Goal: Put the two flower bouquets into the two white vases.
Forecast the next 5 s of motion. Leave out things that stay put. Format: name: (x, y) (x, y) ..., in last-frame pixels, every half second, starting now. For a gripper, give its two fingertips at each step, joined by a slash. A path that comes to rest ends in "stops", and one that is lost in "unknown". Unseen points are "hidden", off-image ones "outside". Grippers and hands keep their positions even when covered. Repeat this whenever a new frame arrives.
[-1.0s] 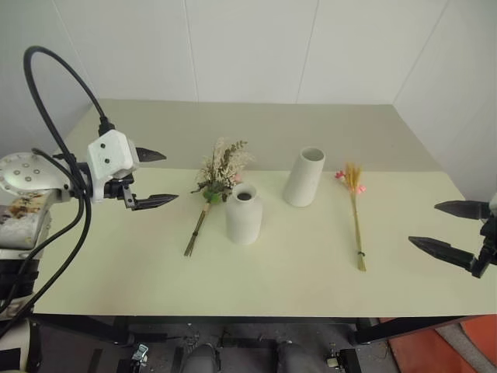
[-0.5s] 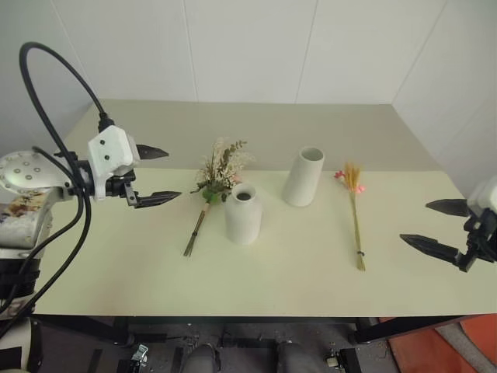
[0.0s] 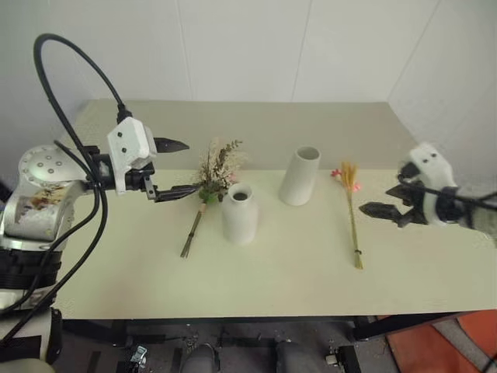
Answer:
yellow wheat bouquet with pink flowers: (351, 208) (350, 207) (350, 207) (356, 117) (349, 45) (339, 59) (325, 64) (298, 111) (302, 111) (307, 111) (309, 111)
leafy bouquet with cream flowers: (213, 189) (212, 189) (210, 189) (210, 189) (209, 189) (207, 190) (206, 190) (207, 190) (210, 189) (213, 189) (195, 131)
left gripper: (189, 148)/(200, 187) (201, 152)/(209, 193) (199, 159)/(207, 198) (196, 157)/(204, 197) (191, 156)/(201, 196) (186, 155)/(196, 195) (183, 157)/(194, 196) (179, 152)/(195, 188) (190, 178)/(202, 201) (201, 205)/(210, 213) (198, 156)/(202, 160)
right gripper: (385, 192)/(359, 207) (350, 183)/(333, 219) (349, 178)/(346, 206) (352, 108)/(345, 123) (344, 55)/(338, 54) (330, 81)/(324, 79) (322, 81)/(315, 78) (324, 89)/(291, 96) (328, 127)/(299, 142) (333, 165)/(306, 189) (337, 188)/(312, 214)

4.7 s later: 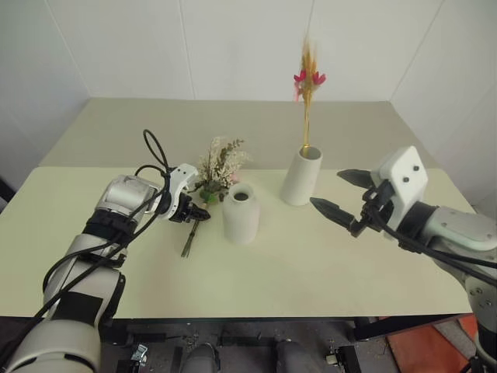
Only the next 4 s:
leafy bouquet with cream flowers: (214, 189) (183, 93) (177, 22) (242, 52) (257, 83) (262, 118) (280, 146) stops
left gripper: (205, 211)/(210, 217) (193, 119)/(197, 123) (197, 57)/(201, 59) (249, 106)/(253, 109) (255, 136)/(260, 143) (227, 154)/(236, 172) (174, 166)/(184, 189) (161, 166)/(173, 191) (156, 164)/(169, 190)
right gripper: (336, 173)/(310, 199) (338, 197)/(314, 224) (341, 214)/(318, 241) (348, 211)/(323, 235) (351, 212)/(325, 236) (358, 212)/(332, 236) (376, 214)/(350, 238) (410, 208)/(384, 236) (426, 205)/(400, 234)

